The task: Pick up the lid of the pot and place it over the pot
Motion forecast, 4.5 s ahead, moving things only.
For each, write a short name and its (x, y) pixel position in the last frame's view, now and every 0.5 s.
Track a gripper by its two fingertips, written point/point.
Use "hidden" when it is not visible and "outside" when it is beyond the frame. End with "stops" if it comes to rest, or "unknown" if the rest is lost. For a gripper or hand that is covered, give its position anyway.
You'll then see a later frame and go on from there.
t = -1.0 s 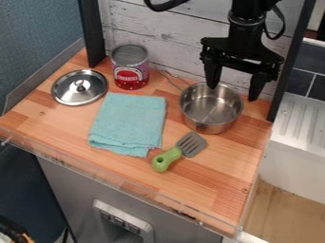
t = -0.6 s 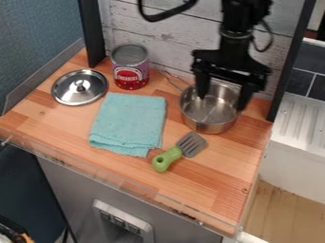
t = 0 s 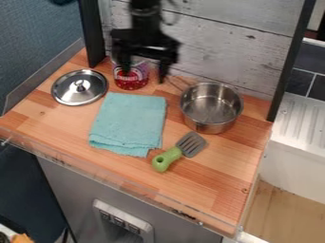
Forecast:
silver pot lid: (80, 87) (80, 87) (79, 88) (78, 88) (75, 85) (77, 76) (127, 72) (190, 90) (203, 100) (213, 101)
black robot gripper: (125, 74)/(161, 83) (80, 79)/(112, 85) (75, 84)/(102, 88) (71, 90)/(92, 91) (71, 89)/(84, 88) (74, 80)/(86, 81) (122, 74)/(134, 76) (183, 91)/(195, 93) (196, 101)/(208, 103) (206, 101)/(218, 104)

